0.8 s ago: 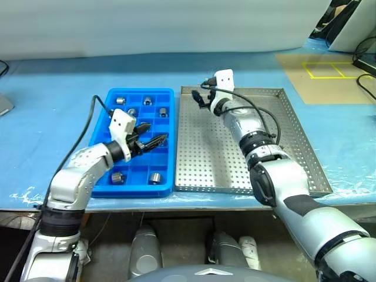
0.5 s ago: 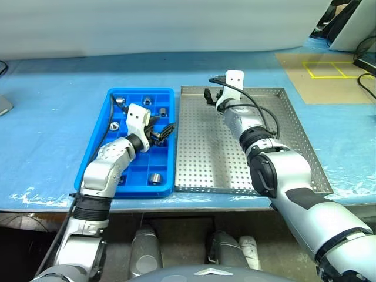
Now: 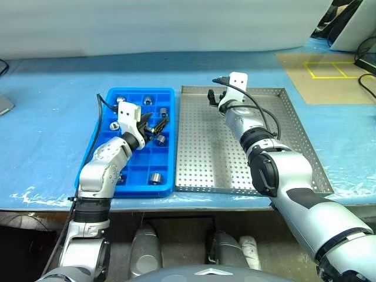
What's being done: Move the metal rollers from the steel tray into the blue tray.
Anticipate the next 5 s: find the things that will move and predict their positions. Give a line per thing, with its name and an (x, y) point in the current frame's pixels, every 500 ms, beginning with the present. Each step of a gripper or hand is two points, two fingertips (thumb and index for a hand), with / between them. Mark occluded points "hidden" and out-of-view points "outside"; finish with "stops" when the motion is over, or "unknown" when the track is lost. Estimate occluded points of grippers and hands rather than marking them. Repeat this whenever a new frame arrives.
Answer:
left gripper: (168, 118)/(152, 113) (170, 120)/(154, 116) (172, 116)/(155, 112) (175, 112)/(158, 108) (175, 113)/(158, 109) (171, 113)/(156, 109) (173, 114)/(157, 109) (171, 127)/(159, 116) (177, 148)/(167, 135) (179, 150)/(169, 138) (179, 144)/(169, 132)
right gripper: (210, 90)/(229, 88) (210, 90)/(229, 88) (221, 86)/(236, 86) (233, 81)/(244, 83) (224, 85)/(239, 86) (219, 95)/(235, 95) (225, 101)/(241, 102) (234, 118)/(245, 111) (220, 150)/(230, 136) (218, 153)/(228, 138) (218, 144)/(230, 131)

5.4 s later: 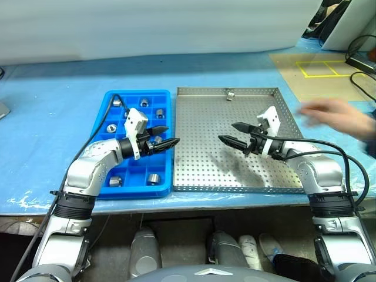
metal roller: (230, 96) (224, 98) (220, 126) (218, 131) (217, 130) (212, 130) (183, 139) (143, 142) (140, 152) (142, 154) (141, 156)
left gripper: (180, 139)/(169, 127) (181, 139)/(170, 127) (181, 139)/(171, 127) (182, 140)/(170, 128) (182, 142)/(171, 129) (174, 141)/(164, 129) (139, 137)/(127, 126) (126, 138)/(113, 128) (128, 137)/(114, 128) (146, 135)/(132, 125) (171, 134)/(159, 123)
right gripper: (218, 136)/(231, 125) (218, 138)/(231, 126) (217, 139)/(231, 127) (212, 133)/(227, 123) (204, 130)/(219, 122) (205, 133)/(214, 126) (176, 145)/(181, 135) (139, 149)/(143, 137) (128, 155)/(135, 139) (151, 148)/(160, 133) (189, 134)/(200, 124)
human hand: (305, 122)/(298, 110) (231, 101)/(227, 96) (317, 99)/(307, 90) outside outside outside outside outside outside outside outside

